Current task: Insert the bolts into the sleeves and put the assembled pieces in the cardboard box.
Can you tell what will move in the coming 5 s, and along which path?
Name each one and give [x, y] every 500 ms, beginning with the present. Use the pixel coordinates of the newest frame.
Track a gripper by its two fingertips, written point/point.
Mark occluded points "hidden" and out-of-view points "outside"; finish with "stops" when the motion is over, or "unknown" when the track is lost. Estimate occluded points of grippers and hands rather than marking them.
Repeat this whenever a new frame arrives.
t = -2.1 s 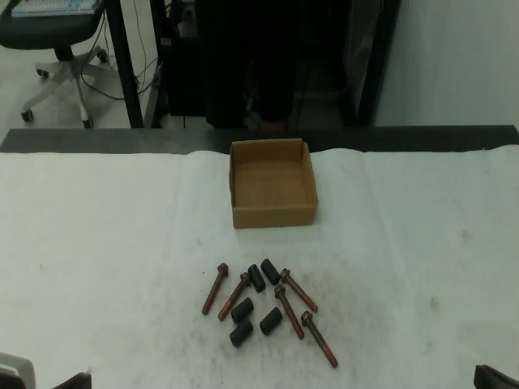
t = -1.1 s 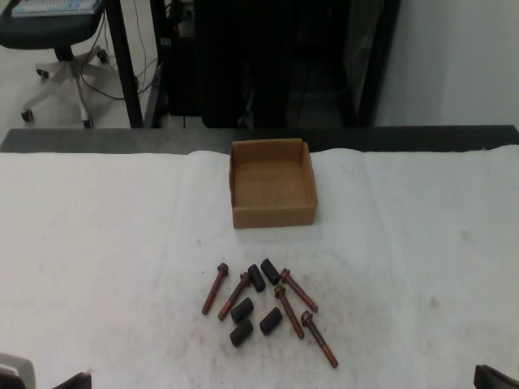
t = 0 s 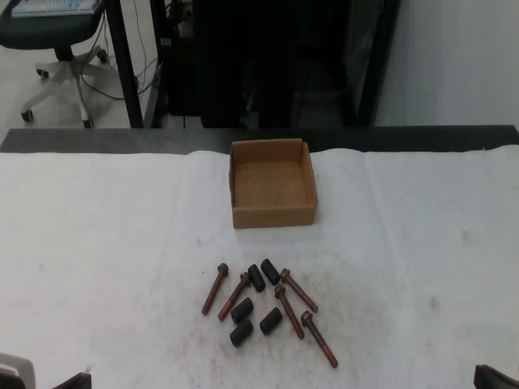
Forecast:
rusty bolt: [215, 289] [215, 289] [215, 289] [215, 289] [215, 289] [215, 289] [215, 289] [215, 289] [215, 288] [215, 286] [200, 252]
left gripper: [83, 373]/[90, 375] [87, 295]/[100, 306] [110, 203]/[123, 221] [157, 214]/[159, 224] [180, 236]/[172, 267] [202, 233]/[193, 274] [205, 251]/[207, 282] [207, 269]/[221, 289] [208, 280]/[225, 292] [212, 281]/[220, 286] [198, 246]/[206, 251]
right gripper: [484, 366]/[476, 370] [496, 285]/[488, 294] [491, 197]/[484, 210] [456, 239]/[453, 252] [447, 234]/[446, 251] [440, 190]/[439, 213] [442, 184]/[441, 206] [445, 178]/[443, 199] [446, 177]/[444, 197] [446, 179]/[444, 199] [433, 184]/[430, 204]

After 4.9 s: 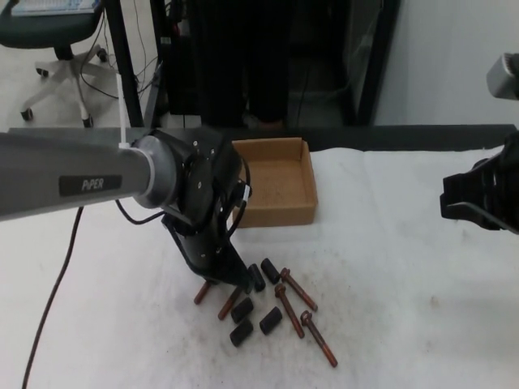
rusty bolt: [209, 280] [161, 138] [138, 232] [134, 255] [134, 256] [134, 256] [134, 256] [134, 256] [134, 256] [135, 243] [183, 61]
black sleeve: [270, 271] [270, 271] [270, 271] [270, 271] [270, 271] [270, 271] [270, 271] [270, 271] [272, 273] [270, 247] [323, 116]
left gripper: [208, 275]/[215, 280] [160, 130]/[168, 135] [141, 214]/[148, 226] [137, 234]/[144, 247] [137, 234]/[144, 248] [137, 234]/[144, 248] [137, 234]/[144, 248] [137, 234]/[144, 248] [137, 234]/[144, 248] [139, 220]/[146, 234] [182, 26]/[192, 42]
right gripper: [446, 180]/[444, 200] [379, 200]/[377, 217] [335, 222]/[328, 231] [298, 247]/[286, 255] [281, 270]/[268, 277] [276, 263]/[263, 269] [276, 262]/[263, 267] [279, 275]/[266, 280] [279, 276]/[266, 281] [278, 250]/[265, 255] [323, 105]/[316, 127]

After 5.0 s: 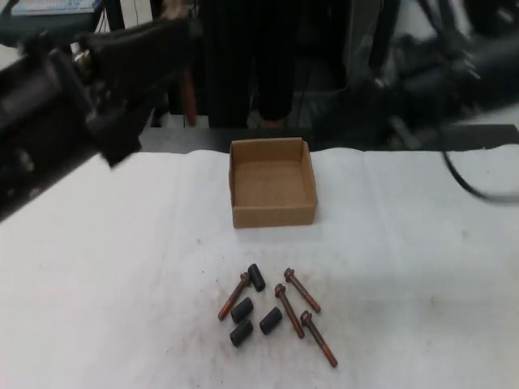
rusty bolt: [183, 61] [235, 65] [260, 78] [268, 96] [268, 99] [268, 101] [268, 104] [269, 112] [271, 120] [273, 129] [274, 144]
black sleeve: [323, 116] [291, 170] [278, 185] [277, 176] [277, 176] [276, 175] [275, 175] [274, 165] [274, 154] [273, 146] [273, 146]
left gripper: [182, 26]/[192, 42] [230, 29]/[240, 44] [254, 42]/[265, 59] [264, 62]/[273, 82] [264, 63]/[274, 83] [264, 65]/[274, 84] [264, 67]/[274, 85] [267, 75]/[276, 94] [269, 83]/[279, 102] [270, 89]/[281, 110] [266, 90]/[284, 114]
right gripper: [323, 105]/[316, 127] [295, 165]/[286, 188] [283, 183]/[272, 207] [282, 173]/[270, 197] [281, 172]/[270, 197] [281, 172]/[269, 197] [280, 172]/[268, 198] [279, 160]/[267, 186] [279, 148]/[266, 175] [278, 138]/[265, 166] [278, 137]/[264, 164]

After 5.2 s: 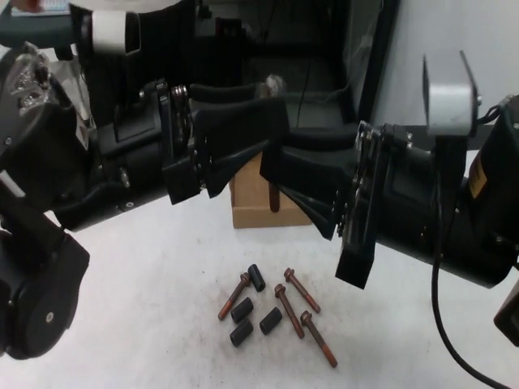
rusty bolt: [274, 150] [290, 174] [303, 127] [292, 150] [281, 172] [272, 190] stops
black sleeve: [273, 146] [289, 162] [302, 119] [290, 143] [279, 167] [270, 186] stops
left gripper: [264, 91]/[285, 116] [217, 2]/[235, 21] [192, 63]/[204, 83] [183, 113]/[196, 128] [174, 163]/[187, 174] [173, 215]/[186, 223] [204, 248]/[206, 260] [227, 254]/[227, 269] [235, 271]/[248, 283] [233, 277]/[247, 286] [231, 285]/[245, 294]
right gripper: [278, 137]/[264, 164] [291, 157]/[281, 176] [305, 113]/[294, 123] [300, 126]/[289, 135] [295, 139]/[283, 146] [302, 143]/[290, 150] [370, 141]/[361, 155] [444, 203]/[442, 224] [473, 257]/[472, 278] stops

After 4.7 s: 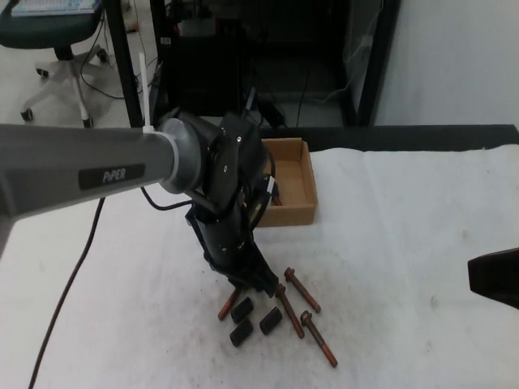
rusty bolt: [234, 296] [234, 296] [234, 296] [207, 228] [179, 160] [129, 69] [107, 236] [104, 283] [104, 283] [104, 283] [104, 275]
left gripper: [233, 279]/[247, 288] [230, 289]/[244, 298] [233, 289]/[242, 296] [205, 220]/[214, 227] [177, 151]/[186, 157] [127, 52]/[135, 60] [109, 213]/[118, 226] [107, 260]/[116, 274] [106, 260]/[116, 274] [106, 260]/[116, 274] [106, 250]/[116, 264]
right gripper: [473, 262]/[471, 283] [475, 255]/[474, 276] [474, 242]/[472, 263] [437, 236]/[435, 256] [400, 230]/[398, 249] [334, 204]/[331, 223] [276, 232]/[261, 245] [271, 266]/[253, 273] [270, 272]/[252, 279] [266, 282]/[253, 289] [265, 276]/[252, 282]

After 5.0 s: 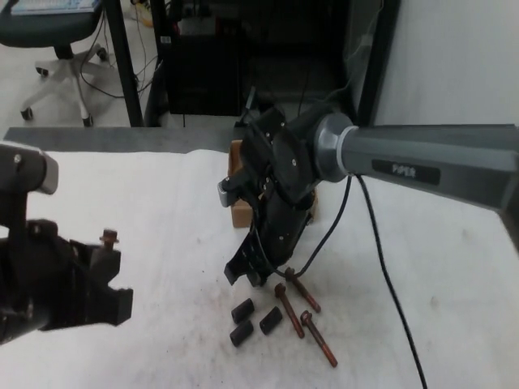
rusty bolt: [104, 275] [168, 61] [198, 59] [217, 58] [217, 56] [218, 59] [219, 64] [225, 71] [234, 79] [238, 85] [241, 90]
black sleeve: [257, 274] [270, 105] [253, 157] [243, 183] [243, 169] [243, 160] [244, 153] [245, 153] [244, 157] [250, 152] [257, 145]
left gripper: [106, 250]/[116, 264] [166, 35]/[180, 53] [194, 30]/[207, 47] [211, 27]/[223, 44] [211, 26]/[223, 43] [212, 31]/[224, 48] [213, 37]/[226, 55] [219, 44]/[232, 63] [228, 52]/[241, 71] [230, 59]/[243, 78] [231, 66]/[243, 83]
right gripper: [265, 276]/[252, 282] [275, 100]/[264, 111] [257, 150]/[247, 170] [246, 175]/[237, 201] [246, 162]/[237, 189] [247, 154]/[237, 181] [248, 146]/[238, 174] [248, 146]/[238, 174] [247, 151]/[238, 178] [254, 145]/[244, 172] [262, 136]/[252, 162]

